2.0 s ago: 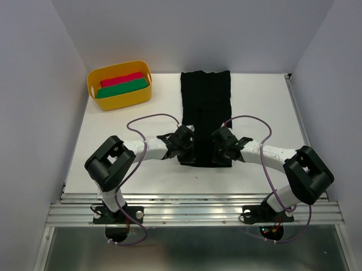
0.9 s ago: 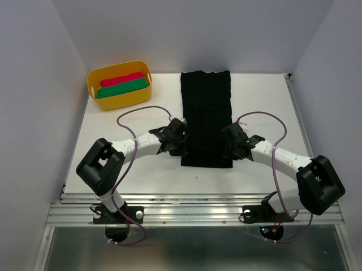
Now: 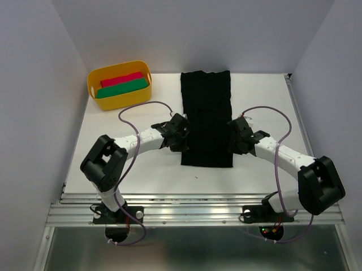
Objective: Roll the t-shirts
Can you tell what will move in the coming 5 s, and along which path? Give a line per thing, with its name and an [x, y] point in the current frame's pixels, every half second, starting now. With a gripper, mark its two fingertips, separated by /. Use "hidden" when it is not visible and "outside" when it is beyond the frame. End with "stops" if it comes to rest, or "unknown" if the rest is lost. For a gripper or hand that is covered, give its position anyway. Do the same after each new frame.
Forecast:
robot's left gripper: [186, 151]/[186, 151] [173, 159]/[186, 156] [177, 167]/[185, 164] [177, 167]/[185, 165] [178, 165]/[184, 163] [181, 165]/[187, 162] [184, 163]/[184, 163] [181, 163]/[188, 161] [181, 163]/[189, 160] [185, 162]/[185, 162] [183, 161]/[183, 161]
robot's right gripper: [232, 149]/[233, 150] [229, 156]/[241, 161] [228, 164]/[235, 168] [229, 165]/[233, 168] [229, 165]/[233, 167] [229, 165]/[233, 167] [231, 166]/[231, 166] [228, 164]/[233, 167] [228, 163]/[234, 167] [231, 164]/[231, 165] [231, 161]/[231, 161]

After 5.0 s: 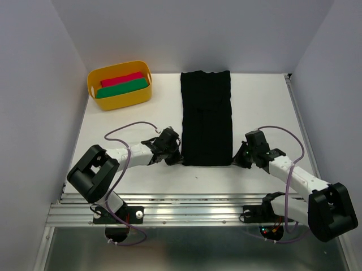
black folded t-shirt: [206, 119] [206, 118] [206, 118] [206, 118] [206, 119] [206, 118] [206, 118] [206, 117] [206, 114] [206, 112] [206, 111]
robot's left gripper: [183, 161]/[183, 161] [184, 158]/[184, 158] [184, 156]/[184, 156] [184, 157]/[184, 157] [184, 158]/[184, 158] [184, 158]/[184, 158] [183, 158]/[183, 158] [185, 153]/[185, 153] [183, 146]/[183, 146] [184, 142]/[184, 142] [184, 136]/[185, 136]
robot's right gripper: [231, 161]/[231, 161] [231, 160]/[231, 160] [232, 160]/[232, 160] [232, 161]/[232, 161] [229, 164]/[235, 167] [229, 166]/[229, 167] [230, 162]/[230, 162] [230, 158]/[230, 158] [230, 152]/[230, 152] [230, 147]/[230, 147] [229, 141]/[229, 141]

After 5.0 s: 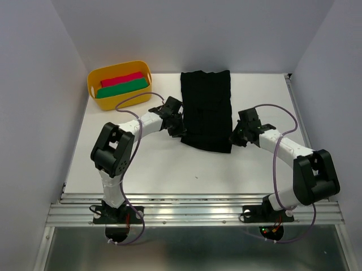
black folded t-shirt: [206, 111] [206, 112] [206, 115] [206, 119] [206, 119] [206, 120] [206, 124] stops
robot's left gripper: [183, 136]/[186, 135] [177, 129]/[186, 127] [175, 139]/[184, 137] [179, 149]/[186, 148] [185, 151]/[185, 151] [187, 157]/[187, 157] [184, 164]/[184, 164] [176, 168]/[184, 166] [178, 169]/[185, 167] [179, 171]/[186, 168] [180, 173]/[184, 172]
robot's right gripper: [229, 141]/[229, 141] [228, 134]/[232, 137] [226, 137]/[233, 140] [228, 149]/[232, 151] [225, 153]/[226, 154] [225, 159]/[225, 159] [229, 165]/[230, 165] [229, 166]/[236, 169] [231, 170]/[231, 170] [230, 171]/[233, 173] [230, 171]/[233, 173]

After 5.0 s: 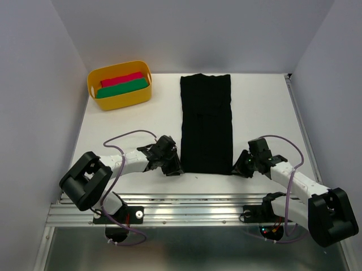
robot's left gripper: [180, 173]/[184, 172] [178, 172]/[184, 169] [179, 171]/[183, 169] [181, 170]/[185, 168] [184, 169]/[184, 169] [184, 169]/[184, 169] [184, 165]/[184, 165] [185, 160]/[185, 160] [185, 157]/[185, 157] [184, 158]/[184, 158] [181, 166]/[181, 166]
robot's right gripper: [230, 171]/[233, 173] [228, 170]/[233, 173] [231, 173]/[231, 173] [231, 173]/[231, 173] [229, 171]/[232, 173] [232, 172]/[232, 172] [233, 168]/[233, 168] [234, 162]/[234, 162] [234, 156]/[234, 156] [233, 157]/[233, 157] [231, 167]/[231, 167]

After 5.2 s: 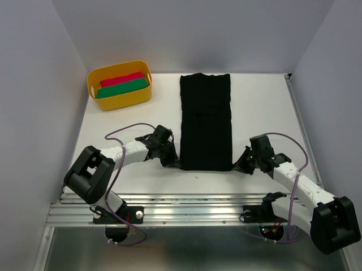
robot's left gripper: [181, 166]/[181, 166] [175, 170]/[181, 167] [183, 171]/[187, 168] [181, 172]/[185, 169] [182, 171]/[184, 170] [183, 170]/[183, 170] [182, 165]/[182, 165] [182, 158]/[182, 158] [183, 152]/[183, 152] [183, 148]/[183, 148] [180, 140]/[184, 138]
robot's right gripper: [231, 167]/[231, 167] [231, 167]/[231, 167] [231, 168]/[231, 168] [231, 168]/[231, 168] [231, 168]/[231, 168] [231, 168]/[231, 168] [232, 167]/[232, 167] [233, 160]/[233, 160] [232, 154]/[232, 154] [230, 148]/[231, 149] [229, 137]/[237, 142]

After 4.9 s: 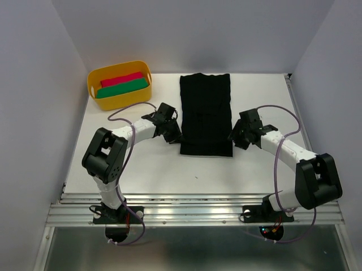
black folded t-shirt: [206, 115] [206, 119] [206, 124] [206, 124] [206, 124] [205, 124] [205, 124] [205, 124] [205, 124] [206, 123] [206, 120]
robot's left gripper: [181, 142]/[184, 140] [176, 133]/[179, 132] [176, 155]/[179, 154] [183, 160]/[185, 159] [188, 162]/[190, 162] [178, 166]/[180, 165] [172, 170]/[182, 167] [177, 172]/[182, 170] [180, 172]/[181, 172] [182, 168]/[182, 168] [182, 160]/[182, 160]
robot's right gripper: [228, 139]/[235, 144] [230, 138]/[232, 139] [224, 160]/[226, 160] [225, 165]/[227, 166] [224, 164]/[226, 165] [225, 169]/[227, 169] [228, 168]/[237, 173] [229, 172]/[234, 174] [229, 173]/[231, 174] [230, 169]/[230, 169] [229, 160]/[229, 160]

